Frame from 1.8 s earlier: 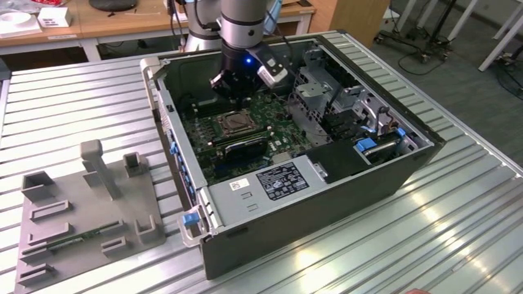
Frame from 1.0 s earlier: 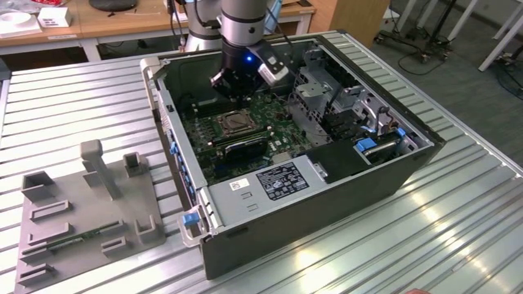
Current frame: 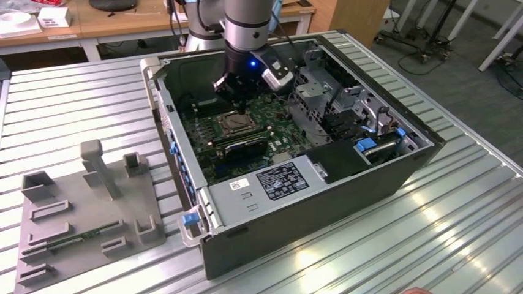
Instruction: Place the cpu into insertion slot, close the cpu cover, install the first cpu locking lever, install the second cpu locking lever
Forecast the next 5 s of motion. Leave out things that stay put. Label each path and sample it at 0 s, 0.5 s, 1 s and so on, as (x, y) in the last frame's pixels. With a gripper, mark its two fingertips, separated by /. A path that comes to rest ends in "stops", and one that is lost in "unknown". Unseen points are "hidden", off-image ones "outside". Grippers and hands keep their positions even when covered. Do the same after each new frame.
gripper: (243, 115)/(242, 115) (244, 117)/(243, 117) (244, 117)/(244, 118) (245, 118)/(244, 118) (243, 119)/(242, 120) (240, 121)/(239, 121) (237, 122)/(236, 122) stops

